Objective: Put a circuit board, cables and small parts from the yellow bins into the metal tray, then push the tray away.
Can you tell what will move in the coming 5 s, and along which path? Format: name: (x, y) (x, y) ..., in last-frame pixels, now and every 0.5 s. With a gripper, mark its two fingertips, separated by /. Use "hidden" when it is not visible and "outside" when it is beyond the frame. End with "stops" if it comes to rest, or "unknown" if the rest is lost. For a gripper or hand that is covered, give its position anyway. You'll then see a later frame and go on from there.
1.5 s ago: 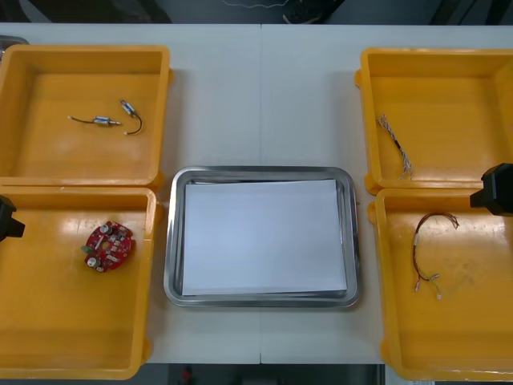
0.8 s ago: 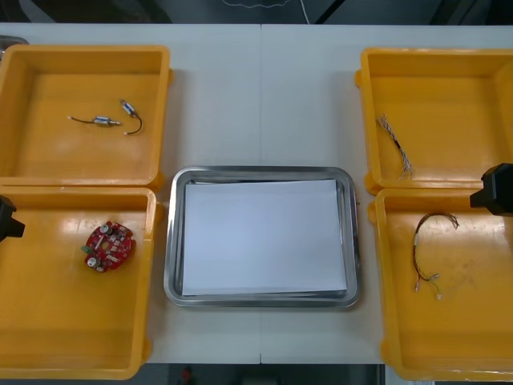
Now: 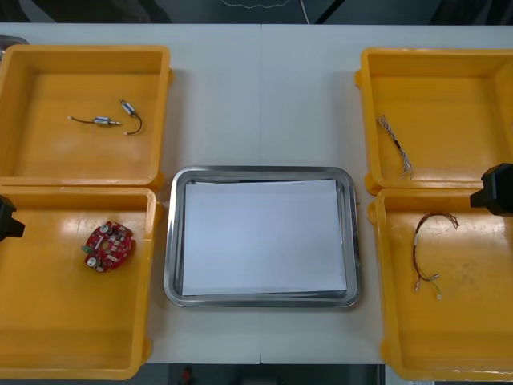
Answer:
red circuit board: (108, 246) (108, 246) (108, 246) (108, 246) (108, 246) (108, 246) (108, 246) (108, 246) (108, 246) (110, 245) (96, 241)
robot's left gripper: (20, 233)/outside (20, 233)/outside (20, 233)/outside (21, 238)/outside (23, 237)/outside (58, 236)/(30, 234) (82, 252)/(57, 249) (96, 260)/(72, 258) (104, 266)/(80, 263) (99, 265)/(93, 264) (91, 267)/(84, 266)
robot's right gripper: (472, 203)/(503, 207) (472, 203)/(503, 207) (472, 203)/(503, 207) (472, 203)/(503, 207) (472, 203)/(503, 207) (471, 211)/(502, 214) (454, 234)/(483, 240) (442, 248)/(472, 254) (421, 239)/(447, 247) (404, 243)/(429, 252) (401, 247)/(426, 255)

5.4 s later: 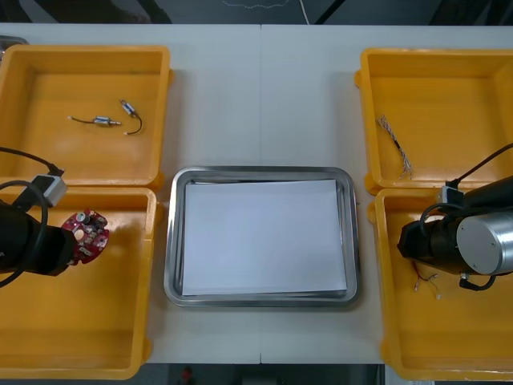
red circuit board: (83, 237) (88, 239) (149, 236) (200, 245) (221, 253) stops
multicoloured cable: (426, 251) (434, 248) (466, 234) (492, 227) (499, 218) (481, 213) (455, 212) (428, 211) (394, 221) (356, 236) (319, 251)
robot's left gripper: (67, 257)/(60, 255) (56, 254)/(47, 252) (118, 249)/(111, 244) (183, 256)/(177, 250) (208, 263)/(203, 258) (215, 271)/(197, 252) (192, 255)/(172, 236) (161, 193)/(136, 180) (115, 159)/(87, 153) (88, 140)/(59, 136) (96, 124)/(73, 115)
robot's right gripper: (405, 249)/(421, 254) (420, 252)/(420, 252) (458, 240)/(459, 241) (488, 228)/(489, 228) (498, 217)/(498, 217) (484, 221)/(484, 221) (470, 223)/(470, 223) (442, 215)/(443, 215) (363, 211)/(363, 210) (327, 221)/(327, 220) (317, 249)/(318, 249)

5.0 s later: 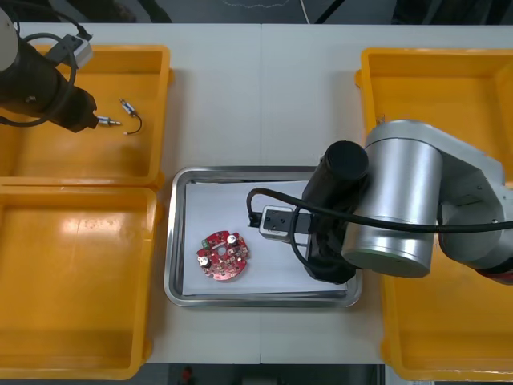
multicoloured cable: (321, 251) (302, 252) (292, 252) stops
small silver motor with wire: (98, 121) (98, 121) (98, 121) (98, 122) (96, 127) (75, 124) (69, 126) (105, 141) hidden hidden (192, 210)
robot's left gripper: (95, 125)/(72, 115) (107, 133)/(95, 114) (111, 134)/(98, 116) (111, 134)/(98, 117) (106, 131)/(101, 126) (79, 133)/(75, 127) (77, 124)/(69, 120) (112, 143)/(105, 137) (165, 171)/(157, 168) (191, 199)/(183, 196) (200, 205)/(192, 202)
robot's right gripper: (318, 248)/(318, 248) (308, 258)/(308, 258) (296, 262)/(296, 259) (293, 272)/(298, 245) (307, 246)/(314, 217) (311, 194)/(325, 165) (356, 137)/(377, 113) (401, 117)/(427, 102) (423, 126)/(449, 117) (417, 134)/(443, 128) (408, 137)/(432, 133)

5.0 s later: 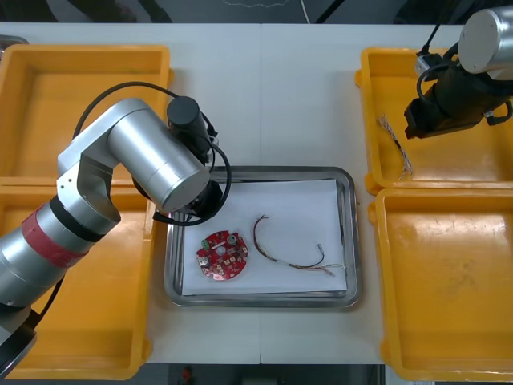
black and white twisted cable: (396, 146) (396, 146) (396, 146) (397, 146) (400, 145) (414, 137) (411, 103) (376, 129) (334, 172) (307, 190) (296, 198)
small silver motor with wire: hidden (131, 115) hidden hidden (131, 115) (131, 115) (131, 115) (131, 115) (131, 115) (128, 114) (116, 108)
robot's left gripper: (200, 205)/(192, 202) (210, 212)/(187, 204) (211, 207)/(185, 199) (182, 160)/(154, 159) (142, 126)/(114, 131) (125, 100)/(100, 110) (124, 95)/(102, 106) (132, 97)/(111, 107) (141, 110)/(121, 119) (137, 111)/(130, 114) (132, 115)/(125, 118)
robot's right gripper: (408, 137)/(432, 133) (393, 149)/(416, 146) (391, 152)/(413, 148) (393, 158)/(415, 154) (403, 153)/(403, 153) (417, 145)/(417, 144) (422, 102)/(423, 102) (385, 105)/(385, 105) (339, 167)/(339, 166) (300, 184)/(300, 184) (296, 190)/(296, 190)

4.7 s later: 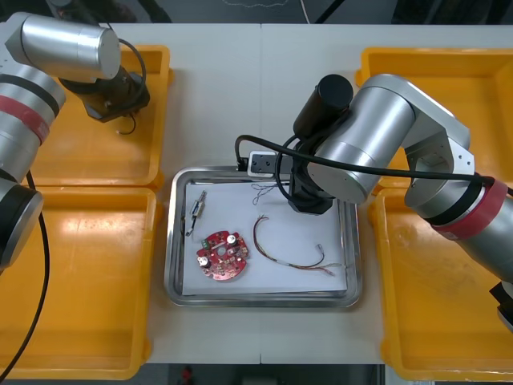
black and white twisted cable: (298, 194) (295, 200) stops
small silver motor with wire: (126, 113) (110, 105) (96, 96) (97, 85) (132, 92) (181, 142) (204, 188) (215, 205) (219, 209) (223, 210) (225, 211)
robot's left gripper: (137, 112)/(130, 115) (122, 111)/(115, 114) (105, 96)/(97, 100) (103, 93)/(94, 96) (145, 81)/(135, 83) (202, 148)/(193, 148) (224, 190)/(215, 188) (232, 207)/(224, 205) (239, 210)/(219, 206) (236, 209)/(211, 202) (215, 167)/(187, 165)
robot's right gripper: (298, 186)/(298, 186) (297, 197)/(297, 196) (295, 211)/(296, 187) (319, 206)/(320, 179) (325, 169)/(330, 138) (403, 144)/(425, 120) (469, 167)/(502, 158) (495, 211)/outside (495, 234)/outside (491, 240)/outside (483, 236)/(511, 234)

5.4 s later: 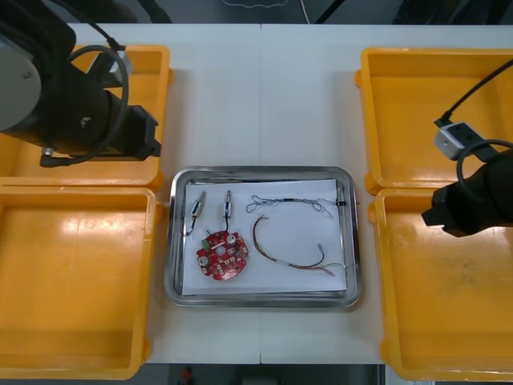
red circuit board: (223, 256) (223, 256) (223, 256) (223, 256) (223, 256) (223, 256) (224, 248) (223, 229) (227, 205) (229, 184) (225, 171)
multicoloured cable: (289, 253) (289, 253) (289, 253) (289, 253) (289, 253) (289, 253) (290, 248) (289, 229) (291, 204) (292, 185) (288, 172)
black and white twisted cable: (293, 204) (293, 204) (293, 204) (293, 204) (293, 204) (293, 204) (297, 200) (294, 183) (296, 160) (298, 142) (294, 132)
small silver motor with wire: (195, 212) (195, 212) (195, 212) (195, 212) (195, 212) (195, 212) (199, 203) (198, 186) (201, 165) (204, 144) (201, 132)
small silver motor with wire: (225, 211) (225, 211) (225, 211) (225, 211) (225, 211) (225, 211) (229, 203) (228, 187) (230, 165) (233, 145) (229, 134)
metal tray lined with white paper: (262, 237) (262, 237) (262, 237) (262, 237) (262, 237) (262, 237) (265, 230) (263, 211) (265, 186) (267, 166) (262, 154)
robot's left gripper: (155, 153)/(127, 154) (75, 166)/(45, 172) (15, 215)/outside (8, 233)/outside (10, 234)/outside (13, 229)/outside stops
robot's right gripper: (423, 220)/(449, 209) (350, 235)/(369, 214) (300, 271)/(308, 241) (271, 306)/(274, 275) (263, 315)/(265, 286) (263, 318)/(265, 289) (263, 301)/(264, 292) (262, 279)/(262, 271) (268, 247)/(268, 240) (269, 226)/(269, 219) (261, 211)/(262, 204)

